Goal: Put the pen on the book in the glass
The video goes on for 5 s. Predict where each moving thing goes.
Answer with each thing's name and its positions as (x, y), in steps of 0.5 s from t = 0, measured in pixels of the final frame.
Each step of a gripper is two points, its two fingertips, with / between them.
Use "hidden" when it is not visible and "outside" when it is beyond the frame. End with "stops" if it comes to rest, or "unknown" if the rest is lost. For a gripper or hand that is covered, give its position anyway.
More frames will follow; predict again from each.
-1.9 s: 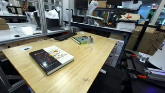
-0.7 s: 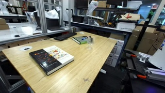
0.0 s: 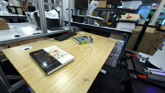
gripper: (117, 6)/(110, 1) (107, 16)/(99, 12) (94, 22)/(87, 20) (93, 25)/(86, 23) (94, 27)/(88, 26) (92, 30)/(86, 29) (90, 34)/(84, 33) (88, 36)/(82, 35) (87, 38)/(81, 37) (86, 39)/(81, 38) (86, 39)/(82, 38)

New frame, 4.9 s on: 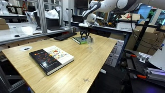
blue-capped marker pen: (85, 38) (85, 35) (85, 31) (85, 27) (84, 25) (82, 26) (79, 27) (83, 27) (91, 30) (98, 32) (97, 31)
gripper: (86, 39)/(82, 38) (84, 39)/(83, 39) (83, 38)/(83, 38) (84, 28)/(83, 28) (84, 27)/(84, 27) (82, 28)/(82, 27) (79, 27)/(78, 26) (83, 27)/(82, 26) (92, 30)/(91, 29) (99, 34)/(98, 33) (98, 31)/(97, 30)

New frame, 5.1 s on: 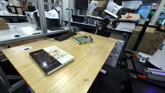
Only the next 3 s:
blue-capped marker pen: (97, 30) (92, 29) (89, 34) (90, 38) (90, 39) stops
gripper: (98, 30)/(97, 29) (93, 29)/(92, 28) (89, 33)/(89, 32) (92, 35)/(90, 34) (93, 38)/(88, 35) (95, 33)/(89, 30) (99, 30)/(93, 29)

